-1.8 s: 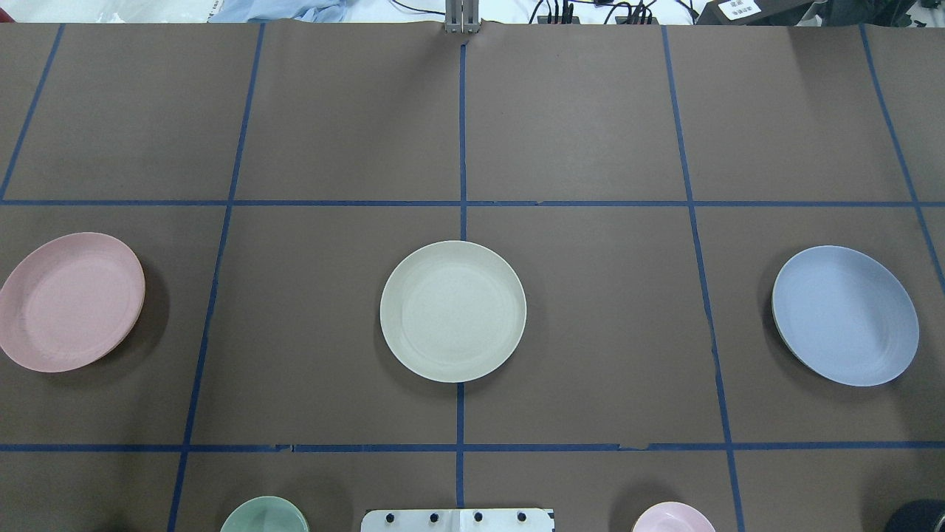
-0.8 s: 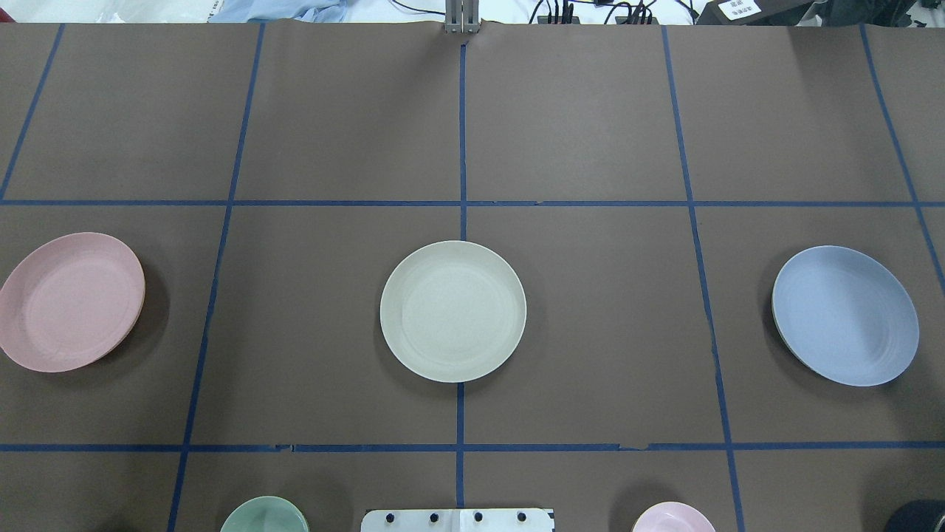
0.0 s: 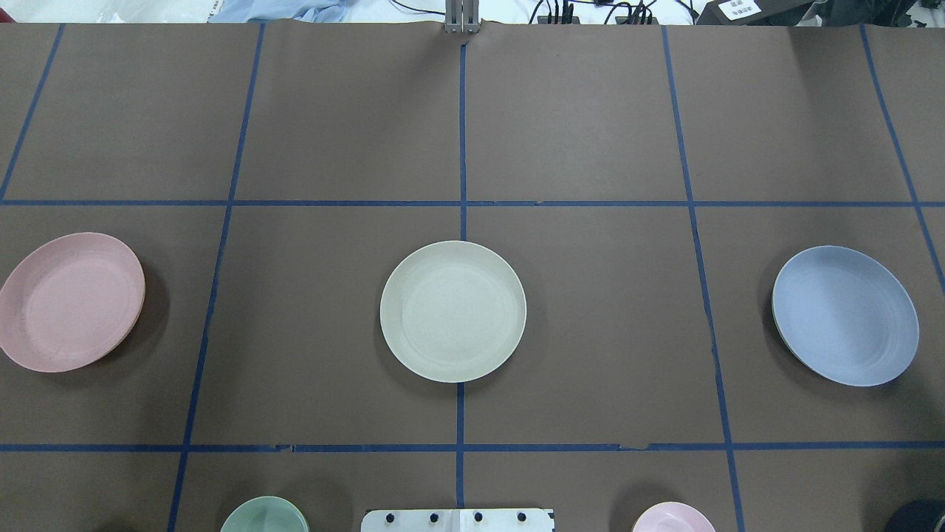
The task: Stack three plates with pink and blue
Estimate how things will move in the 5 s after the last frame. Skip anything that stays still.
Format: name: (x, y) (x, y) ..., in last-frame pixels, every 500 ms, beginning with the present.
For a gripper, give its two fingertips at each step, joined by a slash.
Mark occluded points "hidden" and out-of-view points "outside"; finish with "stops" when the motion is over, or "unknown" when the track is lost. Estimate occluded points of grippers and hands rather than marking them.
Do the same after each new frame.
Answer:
pink plate: (71, 301) (71, 301) (71, 301) (71, 301) (71, 301) (71, 301) (74, 304) (93, 304) (141, 277) (234, 255) (392, 278)
robot's left gripper: outside outside outside outside outside outside/(28, 294) (19, 296)/(29, 298) (39, 293)/(42, 293) (89, 250)/(91, 251) (245, 243)/(247, 243) (373, 283)/(375, 282)
robot's right gripper: outside outside outside (924, 191)/outside stops

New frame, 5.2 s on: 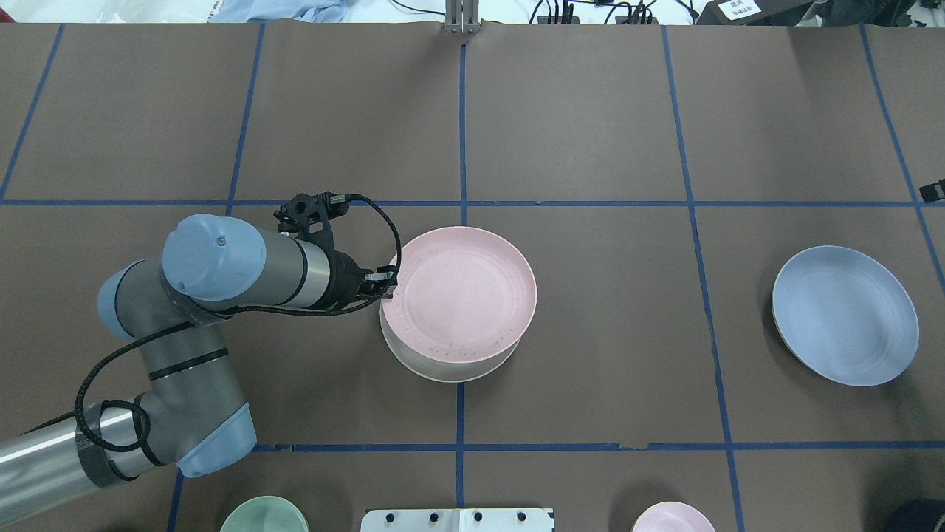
blue plate: (845, 315) (845, 315) (845, 315) (845, 315) (844, 315) (838, 317) (831, 318) (775, 295) (640, 241) (547, 236) (487, 269)
robot's left gripper: (385, 292)/(388, 291) (373, 297)/(404, 291) (285, 247)/(340, 251) (88, 157)/(139, 186) outside/(40, 176) outside/(33, 178) outside/(32, 179) outside/(35, 183) stops
robot's right gripper: (924, 193)/outside (924, 193)/outside (907, 202)/outside (878, 252)/(933, 243) (894, 291)/(938, 282) (900, 306)/(930, 299) (901, 307)/(903, 306) (846, 270)/(848, 270) (724, 220)/(725, 220) (566, 232)/(569, 232) (510, 281)/(513, 281)

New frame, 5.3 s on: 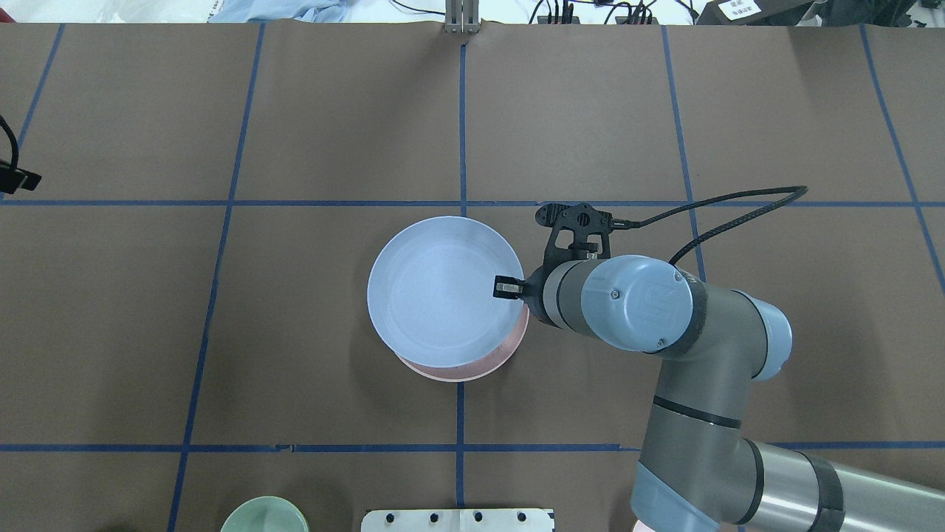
blue plate: (446, 291) (456, 309) stops
robot's left gripper: outside/(37, 184) outside/(36, 184) outside/(29, 185) outside outside outside outside outside outside stops
robot's right gripper: (519, 289)/(521, 289) (521, 300)/(540, 302) (539, 251)/(599, 252) (696, 167)/(757, 153) (921, 194)/outside outside outside outside outside outside outside

